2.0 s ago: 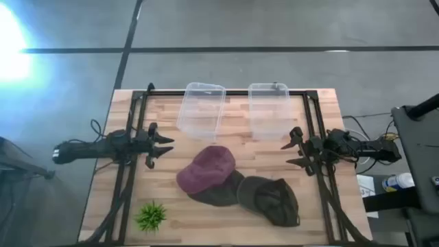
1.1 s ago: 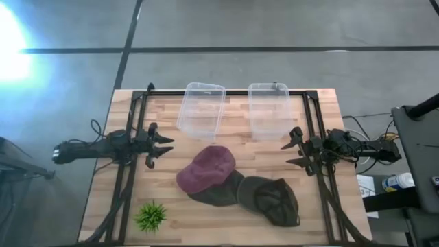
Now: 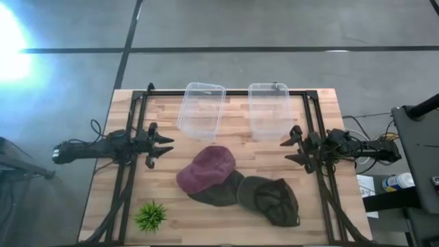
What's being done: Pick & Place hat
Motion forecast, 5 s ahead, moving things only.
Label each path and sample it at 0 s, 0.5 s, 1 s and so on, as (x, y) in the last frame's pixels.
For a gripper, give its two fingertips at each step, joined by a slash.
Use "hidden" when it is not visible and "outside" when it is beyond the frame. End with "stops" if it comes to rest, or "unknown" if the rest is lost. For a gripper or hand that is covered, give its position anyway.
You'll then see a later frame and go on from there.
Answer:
maroon cap: (207, 169) (207, 169) (207, 169) (207, 169) (207, 169) (207, 169) (207, 168) (208, 166) (207, 165) (205, 164) (205, 151)
robot's left gripper: (174, 142)/(173, 147) (173, 141)/(173, 147) (158, 125)/(153, 126) (160, 114)/(157, 114) (176, 160)/(179, 160) (173, 183)/(176, 182) (175, 187)/(178, 185) (182, 177)/(185, 176) (185, 170)/(187, 168) (187, 166)/(187, 166) (186, 155)/(186, 155)
robot's right gripper: (285, 156)/(281, 145) (282, 136)/(278, 136) (279, 131)/(275, 134) (270, 142)/(269, 146) (260, 153)/(262, 154) (237, 157)/(241, 155) (223, 164)/(228, 163) (223, 167)/(229, 167) (217, 174)/(223, 173) (216, 173)/(221, 170) (236, 158)/(242, 153)

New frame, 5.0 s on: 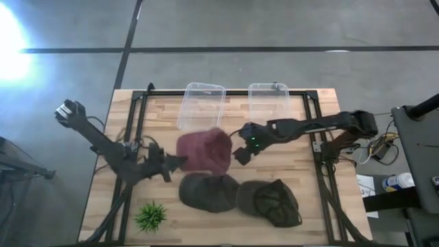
maroon cap: (205, 151) (177, 90) (200, 110) (200, 113) stops
black mesh cap: (270, 202) (270, 202) (270, 202) (270, 202) (270, 202) (270, 202) (260, 195) (256, 191) (255, 189) (255, 189) (257, 177)
robot's left gripper: (186, 155)/(186, 155) (170, 107)/(170, 107) (195, 109)/(196, 109) (192, 107)/(196, 111) (224, 146)/(225, 152) (239, 172)/(239, 178) (238, 185)/(238, 190) (235, 177)/(235, 180) (235, 158)/(236, 165) (236, 165)/(236, 172) (242, 166)/(242, 166)
robot's right gripper: (236, 158)/(242, 153) (250, 151)/(257, 147) (257, 151)/(263, 147) (262, 166)/(267, 160) (272, 193)/(277, 185) (262, 201)/(269, 195) (251, 191)/(259, 187) (248, 188)/(256, 184) stops

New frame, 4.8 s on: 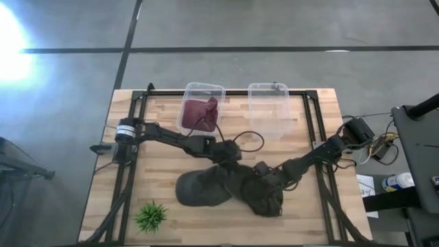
black mesh cap: (255, 189) (260, 159) (265, 129) (270, 99) (265, 115) (261, 128) stops
clear plastic bin: (270, 111) (270, 111) (270, 111) (270, 111) (265, 117) (263, 122) (268, 123) stops
robot's left gripper: (240, 166)/(240, 169) (241, 152)/(241, 152) (232, 103)/(232, 103) (246, 93)/(246, 93) (250, 104)/(251, 105) (247, 109)/(249, 114) (241, 118)/(241, 122) (194, 160)/(194, 163) (178, 187)/(180, 188) (174, 185)/(176, 186) (180, 182)/(182, 183)
robot's right gripper: (248, 189)/(256, 184) (261, 180)/(268, 173) (279, 150)/(287, 143) (287, 152)/(296, 146) (290, 156)/(299, 150) (289, 156)/(298, 150) (286, 163)/(295, 157) (262, 189)/(268, 186) (237, 190)/(243, 186) (218, 188)/(225, 185) (214, 192)/(220, 190)

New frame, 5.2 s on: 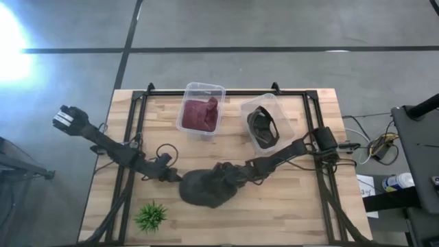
dark gray cap: (208, 187) (208, 187) (206, 183) (207, 181) (216, 165) (228, 140) (246, 118) (260, 118) (262, 117) stops
robot's left gripper: (181, 180)/(183, 180) (183, 180)/(185, 180) (187, 178)/(189, 179) (193, 181)/(193, 181) (194, 178)/(194, 178) (195, 150)/(195, 150) (229, 120)/(229, 120) (253, 110)/(253, 110) (257, 110)/(259, 109) (245, 109)/(249, 110) (216, 118)/(220, 121)
robot's right gripper: (213, 193)/(220, 191) (214, 191)/(221, 190) (208, 181)/(215, 180) (206, 181)/(213, 179) (228, 180)/(234, 174) (254, 153)/(261, 146) (268, 144)/(277, 138) (274, 148)/(282, 142) (275, 150)/(284, 144) (275, 146)/(284, 141) (274, 108)/(284, 106)

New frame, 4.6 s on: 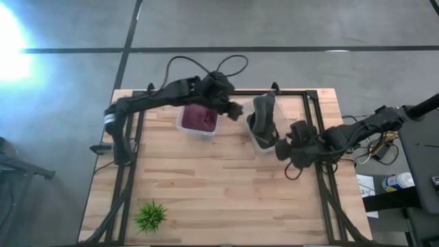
robot's left gripper: (238, 110)/(242, 112) (212, 122)/(216, 125) (197, 132)/(200, 133) (188, 125)/(191, 127) (185, 131)/(185, 135) (180, 142)/(179, 145) (179, 146)/(178, 149) (179, 146)/(179, 149) (176, 144)/(175, 147) (169, 139)/(167, 143) (169, 140)/(167, 143)
robot's right gripper: (276, 140)/(285, 135) (272, 103)/(282, 101) (259, 112)/(268, 109) (267, 99)/(276, 97) (279, 106)/(287, 101) (272, 128)/(276, 121) (276, 130)/(277, 123) (283, 131)/(283, 124) (281, 138)/(280, 131) (291, 156)/(284, 151) (290, 160)/(287, 154)

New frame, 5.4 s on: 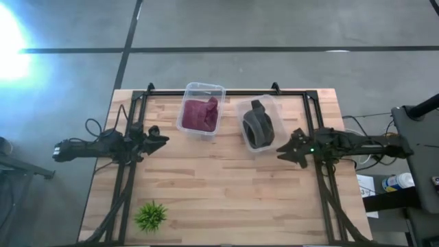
black mesh cap: (259, 128) (252, 124) (245, 121) (241, 116) stops
dark gray cap: (257, 124) (252, 121) (245, 118) (242, 113) stops
clear plastic bin: (261, 125) (254, 121) (246, 117) (245, 113) stops
robot's left gripper: (169, 140)/(167, 143) (168, 139)/(166, 143) (168, 139)/(166, 143) (168, 139)/(166, 143) (168, 139)/(166, 143) (169, 140)/(167, 143) (168, 136)/(166, 138) (170, 126)/(170, 126) (169, 127)/(171, 127) (175, 128)/(177, 128) (184, 131)/(186, 132)
robot's right gripper: (277, 157)/(276, 151) (266, 153)/(267, 146) (254, 155)/(256, 148) (243, 150)/(247, 142) (239, 146)/(243, 138) (243, 147)/(246, 139) stops

